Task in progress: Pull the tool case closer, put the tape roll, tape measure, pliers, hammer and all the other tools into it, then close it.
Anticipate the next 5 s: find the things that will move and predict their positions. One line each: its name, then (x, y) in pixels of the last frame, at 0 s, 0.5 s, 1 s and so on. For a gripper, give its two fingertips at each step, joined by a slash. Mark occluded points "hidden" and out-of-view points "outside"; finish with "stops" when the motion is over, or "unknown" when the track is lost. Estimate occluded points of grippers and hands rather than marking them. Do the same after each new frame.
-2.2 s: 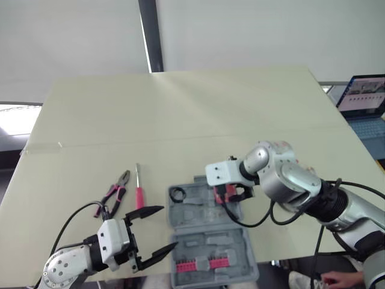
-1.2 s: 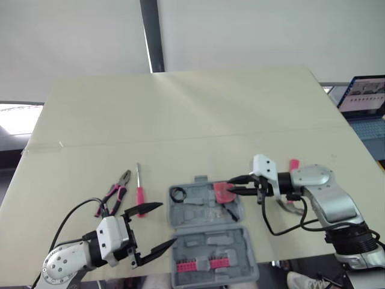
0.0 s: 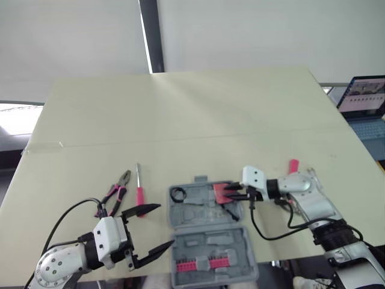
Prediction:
left gripper: (161, 205)/(174, 240) (161, 205)/(174, 240) (150, 204)/(167, 234) (135, 220)/(154, 245) (126, 228)/(146, 255) (133, 221)/(154, 249) (139, 210)/(160, 236) (107, 216)/(134, 225) (97, 206)/(125, 213) (96, 191)/(123, 200) (108, 191)/(128, 199)
right gripper: (223, 188)/(223, 196) (221, 188)/(221, 196) (237, 187)/(236, 194) (266, 215)/(259, 235) (277, 220)/(268, 243) (277, 220)/(268, 243) (275, 215)/(266, 238) (258, 206)/(256, 241) (254, 198)/(251, 233) (253, 191)/(248, 222) (255, 191)/(248, 222)

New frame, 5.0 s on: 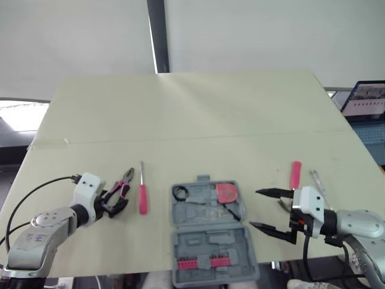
pink and black pliers: (119, 193) (119, 193) (135, 193) (151, 194) (165, 197) (177, 202) (193, 197) (197, 197) (198, 199) (199, 200) (201, 202)
left gripper: (108, 191)/(128, 199) (114, 185)/(135, 195) (134, 185)/(149, 196) (154, 185)/(163, 197) (171, 186)/(177, 202) (186, 189)/(189, 211) (200, 187)/(203, 205) (202, 187)/(205, 205) (197, 177)/(200, 199) (191, 164)/(194, 190) (182, 156)/(186, 187)
right gripper: (255, 191)/(248, 222) (256, 194)/(249, 225) (253, 185)/(246, 215) (250, 175)/(242, 204) (240, 173)/(234, 203) (220, 182)/(218, 215) (213, 184)/(210, 216) (211, 186)/(208, 212) (212, 189)/(210, 210) (214, 192)/(211, 210) (217, 195)/(215, 209)

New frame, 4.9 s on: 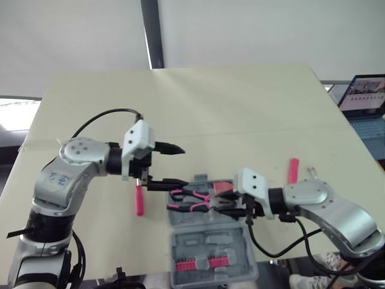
pink and black pliers: (199, 202) (210, 202) (221, 202) (207, 208) (202, 209) (199, 210) stops
left gripper: (185, 152)/(189, 183) (160, 180)/(165, 215) (135, 208)/(142, 247) (126, 215)/(136, 253) (125, 217)/(135, 253) (126, 216)/(138, 252) (127, 215)/(138, 251) (128, 215)/(139, 251) (130, 213)/(142, 248) stops
right gripper: (216, 195)/(213, 209) (227, 194)/(225, 209) (237, 193)/(237, 208) (224, 199)/(223, 212) (218, 200)/(217, 213) (214, 200)/(214, 213) (214, 200)/(213, 213) (213, 201)/(212, 214) (208, 205)/(207, 211) (203, 204)/(203, 208) (201, 204)/(202, 207)

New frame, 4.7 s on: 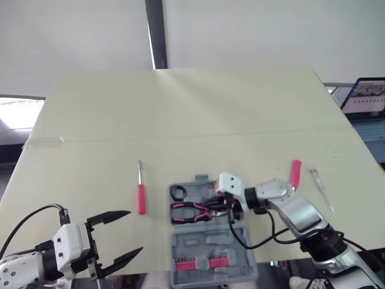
left gripper: (131, 212)/(143, 247) (132, 213)/(144, 247) (132, 211)/(144, 246) (132, 211)/(145, 246) (137, 209)/(150, 243) (136, 209)/(150, 240) (136, 216)/(146, 240) (135, 225)/(142, 240) (136, 233)/(140, 241) (144, 239)/(146, 243) (156, 238)/(157, 240)
right gripper: (201, 204)/(202, 207) (201, 204)/(202, 207) (201, 206)/(202, 209) (198, 208)/(200, 211) (200, 208)/(202, 211) (224, 204)/(225, 207) (244, 208)/(243, 213) (261, 215)/(260, 222) (272, 219)/(270, 228) (260, 218)/(259, 222) (247, 217)/(247, 219)

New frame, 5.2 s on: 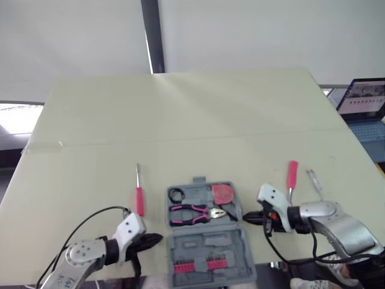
grey tool case: (209, 235) (209, 235) (206, 233) (208, 227) (208, 223) (208, 219) (208, 216) (208, 213) (206, 211) stops
pink and black pliers: (196, 215) (196, 215) (196, 212) (197, 207) (197, 203) (197, 200) (197, 197) (197, 194) (196, 192) stops
pink tape measure: (223, 194) (223, 194) (223, 194) (223, 188) (223, 185) (222, 181) (222, 179) (221, 176) (221, 175) stops
black tape roll: (176, 196) (176, 196) (177, 192) (177, 188) (178, 185) (178, 182) (177, 180) (177, 178) (177, 176) stops
left gripper: (162, 235)/(163, 237) (169, 232)/(170, 234) (171, 226)/(172, 228) (173, 221)/(174, 223) (174, 217)/(175, 219) (175, 214)/(175, 216) (175, 211)/(176, 213) (175, 208)/(176, 210) (174, 206)/(174, 208) stops
right gripper: (242, 217)/(242, 219) (241, 224)/(241, 226) (236, 224)/(236, 226) (236, 216)/(236, 218) (236, 212)/(236, 214) (235, 208)/(235, 210) (235, 205)/(235, 207) (235, 202)/(235, 204) (233, 200)/(233, 202) stops

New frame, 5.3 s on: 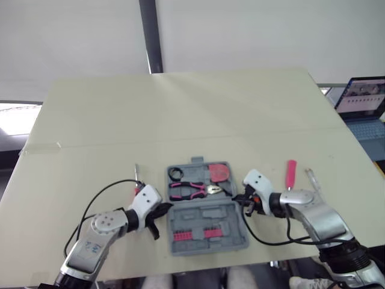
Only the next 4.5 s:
left gripper: (173, 204)/(173, 205) (169, 205)/(170, 207) (141, 207)/(149, 218) (112, 234)/(132, 260) (112, 241)/(131, 272) (131, 226)/(147, 260) (161, 208)/(172, 247) (166, 206)/(176, 244) (165, 205)/(178, 241) (165, 203)/(180, 238)
right gripper: (232, 198)/(232, 200) (237, 199)/(237, 201) (263, 207)/(260, 217) (279, 220)/(273, 245) (281, 220)/(276, 245) (278, 217)/(272, 240) (298, 204)/(284, 223) (321, 194)/(320, 202) (316, 190)/(328, 191) (305, 189)/(328, 185)

